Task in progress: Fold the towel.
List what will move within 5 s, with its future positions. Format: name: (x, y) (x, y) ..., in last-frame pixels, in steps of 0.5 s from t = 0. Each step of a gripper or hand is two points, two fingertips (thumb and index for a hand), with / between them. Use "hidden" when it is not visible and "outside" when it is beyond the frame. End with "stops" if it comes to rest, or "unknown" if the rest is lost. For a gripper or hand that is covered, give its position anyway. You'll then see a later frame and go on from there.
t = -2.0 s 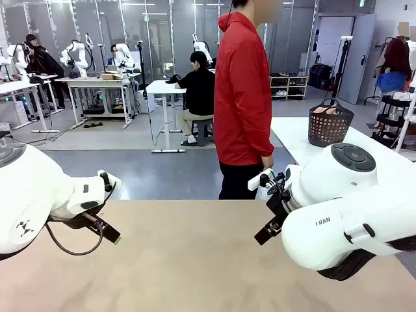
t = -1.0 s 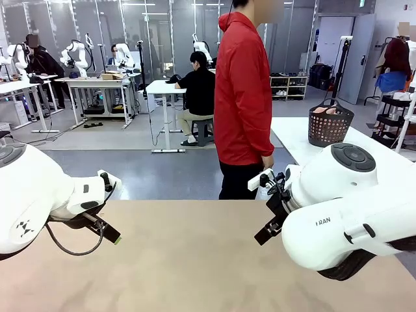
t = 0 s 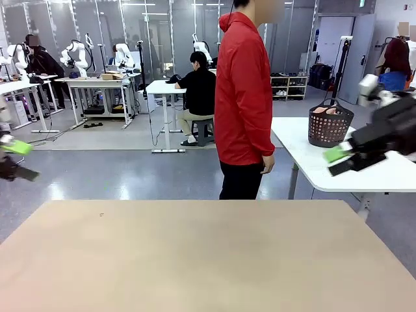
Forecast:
black perforated basket: (330, 126) (330, 126) (330, 126) (330, 126) (319, 126) (291, 136) (279, 162) (292, 193) (309, 205) stops
pink towel: (328, 123) (328, 123) (328, 123) (328, 123) (318, 123) (290, 133) (280, 157) (293, 188) (307, 206) (305, 202) (279, 189)
hand on the left: (270, 170)/(261, 173) (270, 169)/(261, 172) (266, 163)/(257, 166) (248, 161)/(238, 163) (231, 169)/(226, 172) (187, 185)/(182, 189) (165, 189)/(162, 195) (201, 175)/(198, 182) (275, 172)/(272, 182) (314, 186)/(309, 199) (285, 164)/(279, 177)
hand on the right: outside outside (296, 111)/(300, 116) (316, 110)/(314, 116) (300, 111)/(300, 118) (274, 115)/(275, 123) (274, 130)/(277, 136) (295, 156)/(299, 160) (309, 172)/(316, 172) (309, 173)/(316, 172) (312, 170)/(315, 171)
robot's left gripper: (30, 156)/(39, 178) outside outside stops
robot's right gripper: (330, 174)/(327, 160) (397, 187)/(415, 160) outside stops

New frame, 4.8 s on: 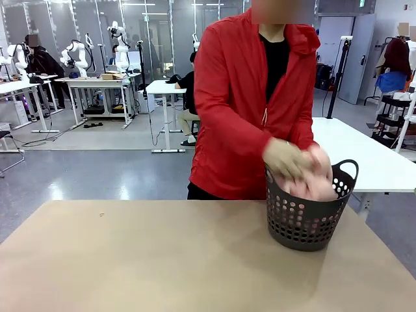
pink towel: (304, 185) (241, 195) (191, 208) (193, 233) (190, 225) (186, 195) (185, 191) (187, 207) (183, 200) (181, 192) (184, 194)
hand on the left: (312, 166)/(306, 179) (246, 159)/(238, 174) (191, 159)/(184, 175) (187, 188)/(181, 197) (185, 157)/(183, 166) (161, 111)/(160, 122) (144, 113)/(143, 123) (137, 148)/(135, 156) (116, 146)/(113, 153) (101, 136)/(98, 143) (104, 139)/(102, 145)
hand on the right: (311, 170)/(317, 171) (315, 170)/(313, 172) (307, 172)/(302, 176) (254, 185)/(259, 195) (231, 198)/(235, 206) (235, 170)/(239, 175) (238, 156)/(243, 160) (237, 159)/(241, 165) (245, 146)/(243, 151) (254, 137)/(249, 142) (263, 143)/(259, 148)

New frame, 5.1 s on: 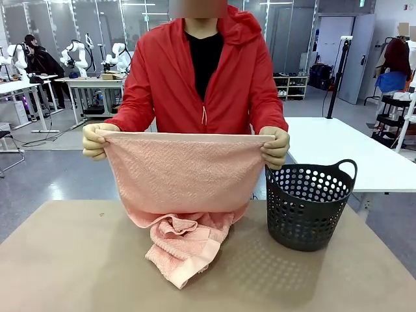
hand on the left: (105, 139)/(103, 145) (106, 134)/(106, 140) (104, 132)/(105, 139) (102, 134)/(103, 141) (101, 136)/(102, 142) (100, 136)/(101, 142) (103, 133)/(104, 140) (103, 131)/(104, 138) stops
hand on the right: (265, 144)/(261, 149) (271, 141)/(268, 146) (272, 139)/(269, 145) (271, 140)/(269, 145) (272, 141)/(270, 146) (271, 140)/(269, 146) (272, 138)/(270, 144) (273, 136)/(271, 142) stops
robot's left gripper: outside outside (13, 136)/(22, 101) (18, 139)/(28, 104) (31, 138)/(43, 103) (80, 129)/(89, 97) (114, 139)/(122, 112) (121, 150)/(128, 125) (129, 155)/(133, 140) (129, 151)/(131, 143) (130, 148)/(130, 147)
robot's right gripper: outside (404, 122)/(415, 136) (350, 108)/(357, 134) (344, 107)/(352, 133) (322, 105)/(332, 133) (280, 92)/(288, 120) (264, 98)/(270, 124) (252, 119)/(256, 143) (249, 138)/(252, 160) (250, 149)/(251, 162) (250, 154)/(250, 156)

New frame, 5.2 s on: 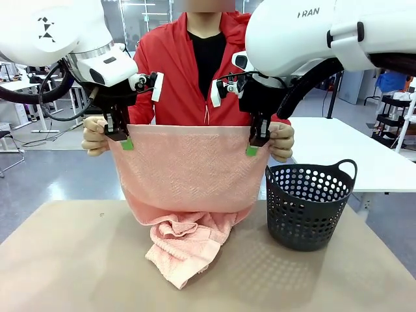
pink towel: (188, 191) (187, 193) (187, 189) (188, 178) (191, 179) (193, 196) (193, 196) (192, 188) (192, 182) (193, 160) (192, 159)
hand on the left: (105, 129)/(106, 136) (129, 182)/(131, 191) (157, 219)/(145, 229) (171, 205)/(164, 214) (174, 190)/(169, 200) (181, 170)/(180, 180) (189, 143)/(190, 153) (186, 120)/(189, 129) (161, 135)/(162, 144) (156, 80)/(155, 89) (139, 75)/(135, 83)
hand on the right: (270, 135)/(269, 142) (240, 185)/(234, 195) (232, 206)/(226, 216) (224, 198)/(218, 205) (223, 182)/(217, 191) (222, 163)/(215, 171) (222, 134)/(216, 141) (222, 108)/(222, 116) (232, 119)/(236, 124) (245, 74)/(247, 81) (258, 76)/(258, 86)

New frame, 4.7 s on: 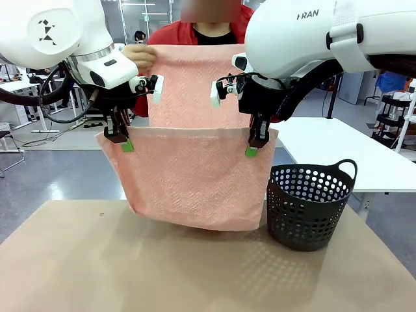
pink towel: (194, 150) (191, 165) (188, 179) (188, 180) (188, 180) (190, 182) (190, 179) (189, 175) stops
hand on the left: (156, 51)/(155, 59) (128, 90)/(122, 99) (106, 122)/(100, 132) (107, 124)/(107, 135) (108, 124)/(108, 134) (111, 124)/(112, 134) (115, 120)/(113, 128) (113, 116)/(111, 126) (109, 115)/(107, 126) (104, 114)/(106, 122) (105, 116)/(107, 124)
hand on the right: (251, 51)/(250, 59) (263, 93)/(264, 104) (272, 127)/(272, 139) (269, 130)/(267, 139) (269, 131)/(267, 141) (272, 135)/(268, 143) (271, 125)/(267, 133) (273, 122)/(269, 130) (274, 121)/(270, 129) stops
robot's left gripper: (130, 150)/(130, 149) (130, 150)/(130, 149) (130, 150)/(130, 149) (130, 150)/(130, 149) (130, 151)/(130, 149) (125, 151)/(129, 131) (109, 123)/(114, 96) (106, 126)/(111, 96) (114, 129)/(119, 101) (133, 144)/(138, 121) (132, 142)/(133, 141)
robot's right gripper: (249, 155)/(249, 156) (249, 155)/(249, 156) (249, 155)/(249, 156) (249, 155)/(249, 156) (249, 155)/(249, 156) (252, 139)/(252, 159) (261, 96)/(261, 124) (262, 97)/(263, 129) (258, 101)/(259, 130) (254, 116)/(256, 141) (254, 134)/(255, 141)

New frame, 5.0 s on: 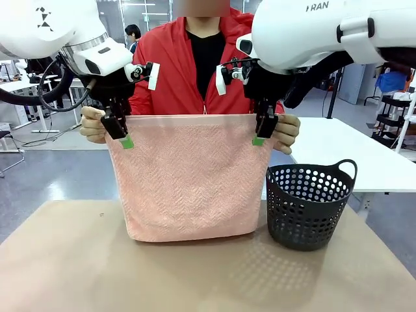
pink towel: (189, 175) (189, 175) (189, 176) (189, 177) (189, 172) (188, 164) (188, 157) (188, 152) (188, 156) (189, 155) (189, 152)
hand on the left: (105, 116)/(107, 124) (106, 116)/(107, 125) (112, 137)/(115, 146) (127, 189)/(133, 199) (138, 209)/(142, 220) (135, 176)/(138, 185) (125, 130)/(127, 139) (111, 112)/(107, 124) (107, 119)/(103, 132) (109, 121)/(111, 131) (110, 118)/(112, 129)
hand on the right: (275, 119)/(272, 127) (275, 117)/(272, 125) (266, 137)/(261, 146) (250, 186)/(245, 197) (252, 204)/(249, 214) (260, 170)/(259, 180) (268, 125)/(266, 133) (275, 110)/(278, 122) (275, 118)/(276, 130) (272, 119)/(267, 127) (271, 116)/(266, 124)

